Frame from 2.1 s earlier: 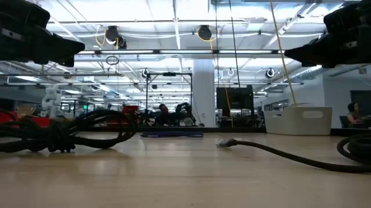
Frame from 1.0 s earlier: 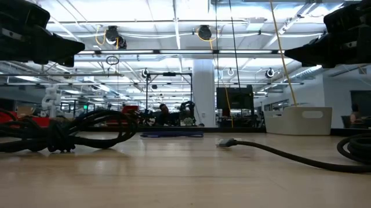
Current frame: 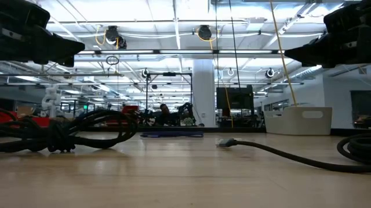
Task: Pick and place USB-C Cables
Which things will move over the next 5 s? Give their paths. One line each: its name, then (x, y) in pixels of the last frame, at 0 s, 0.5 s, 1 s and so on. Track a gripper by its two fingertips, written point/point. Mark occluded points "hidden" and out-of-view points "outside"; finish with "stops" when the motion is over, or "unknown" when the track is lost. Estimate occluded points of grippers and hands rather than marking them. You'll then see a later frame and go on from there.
robot's left gripper: (84, 48)/(82, 47) (84, 48)/(82, 47) (84, 48)/(83, 47) (84, 48)/(83, 47) (84, 48)/(83, 47) (87, 46)/(86, 45) outside outside outside outside outside
robot's right gripper: (288, 59)/(288, 59) (287, 57)/(287, 57) (285, 23)/(285, 23) outside outside outside outside outside outside outside outside

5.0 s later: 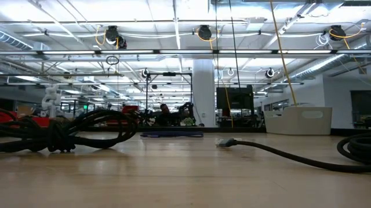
black coiled USB-C cable: (351, 153) (351, 153) (351, 153) (351, 153) (351, 153) (351, 153) (351, 153) (351, 152) (350, 151) (343, 147) (318, 69)

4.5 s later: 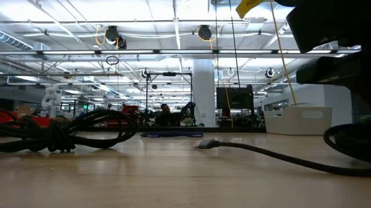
black coiled USB-C cable: (343, 147) (318, 69) (306, 7) hidden (248, 5) (248, 5) (249, 5) (256, 14) (266, 36) (276, 58) (280, 77)
robot's right gripper: outside outside outside outside outside outside outside (245, 2)/(245, 2) (254, 32)/(255, 32) (271, 61)/(271, 61) (276, 79)/(276, 79)

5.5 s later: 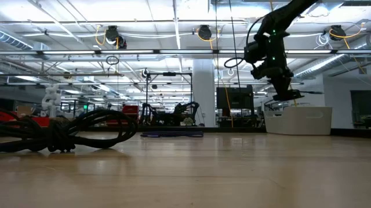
black coiled USB-C cable: (288, 96) (291, 108) (291, 116) (292, 120) stops
robot's right gripper: (284, 97)/(285, 97) (286, 109)/(286, 109) (288, 117)/(288, 117) (288, 121)/(289, 120) (285, 112)/(288, 110) (280, 94)/(286, 92) (275, 95)/(279, 92) (280, 101)/(282, 97) (282, 105)/(283, 102) (282, 105)/(283, 102) (285, 107)/(285, 104)

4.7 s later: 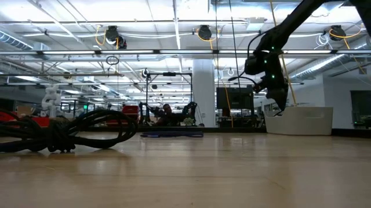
robot's right gripper: (284, 107)/(285, 104) (285, 106)/(285, 104) (287, 109)/(287, 105) (288, 109)/(288, 107) (287, 107)/(287, 104) (288, 109)/(287, 104) (290, 111)/(290, 107) (291, 110)/(290, 107) (293, 111)/(293, 109) (292, 108)/(292, 108) (294, 108)/(293, 107)

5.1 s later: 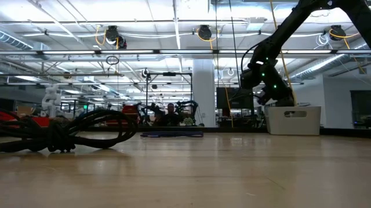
black coiled USB-C cable: (292, 122) (292, 122) (291, 122) (289, 121) (285, 119) (282, 120) (289, 124) (293, 125) stops
robot's right gripper: (294, 108)/(294, 107) (296, 107)/(295, 105) (295, 108)/(295, 107) (290, 106)/(290, 106) (286, 108)/(286, 108) (279, 112)/(279, 112) (290, 118)/(290, 118) (293, 118)/(294, 118) (282, 105)/(287, 104) (289, 86)/(292, 87) (285, 110)/(285, 110)

